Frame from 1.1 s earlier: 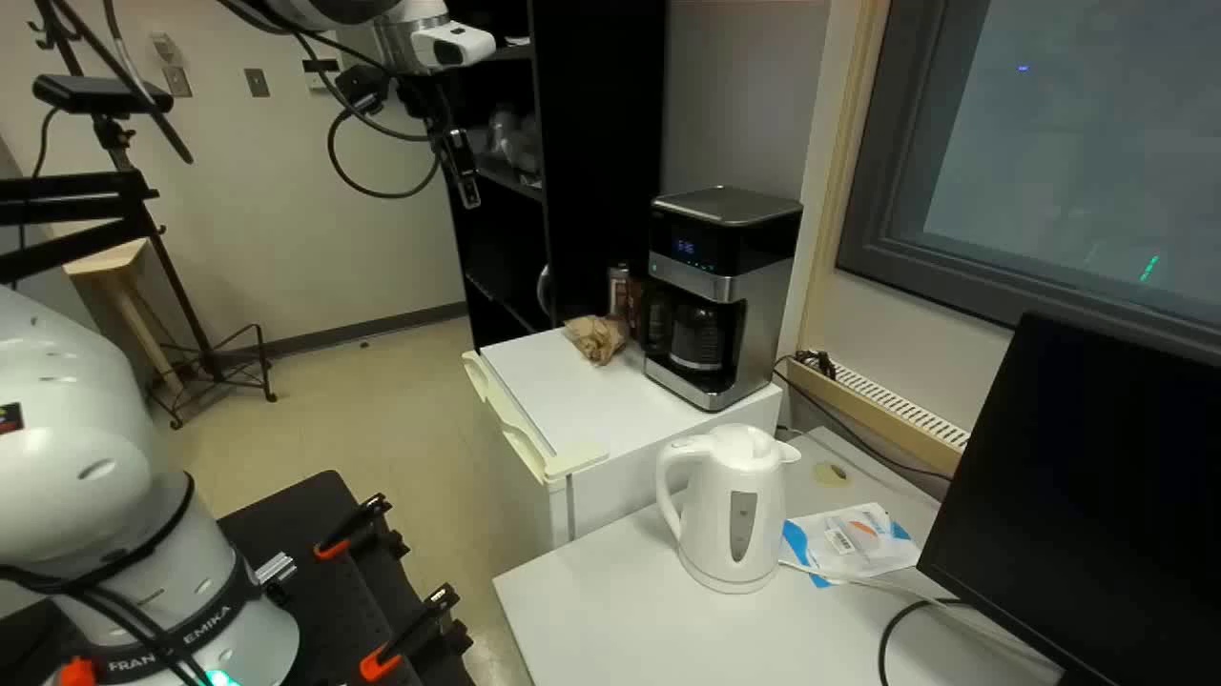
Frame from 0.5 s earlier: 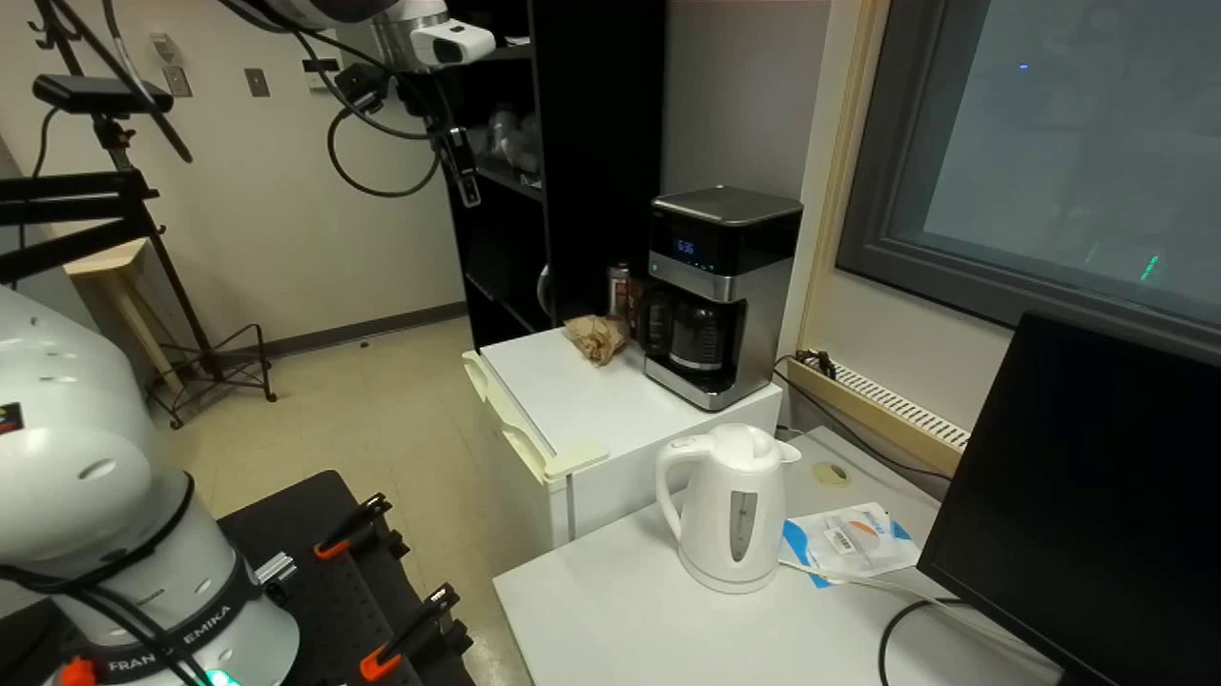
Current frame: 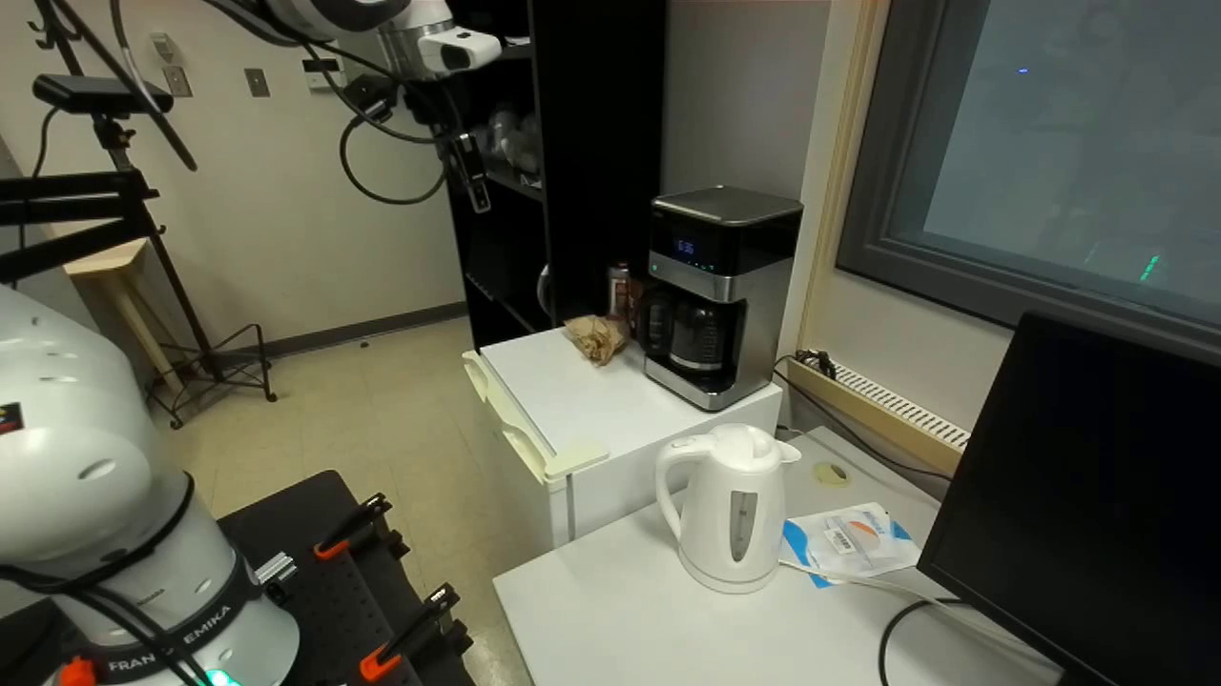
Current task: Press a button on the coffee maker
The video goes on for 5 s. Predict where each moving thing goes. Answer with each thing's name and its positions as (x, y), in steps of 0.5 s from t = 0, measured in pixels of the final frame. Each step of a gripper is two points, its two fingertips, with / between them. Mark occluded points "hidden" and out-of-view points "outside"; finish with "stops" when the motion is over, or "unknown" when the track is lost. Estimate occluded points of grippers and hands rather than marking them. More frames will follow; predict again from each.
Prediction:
gripper: (485, 210)/(467, 194) (541, 229)/(514, 221) (610, 245)/(581, 243) (654, 260)/(643, 260) (677, 266)/(677, 266) (691, 268)/(690, 268) (700, 274)/(700, 274) (707, 278)/(707, 278) (707, 278)/(706, 278) (701, 254)/(700, 254) (673, 260)/(673, 260)

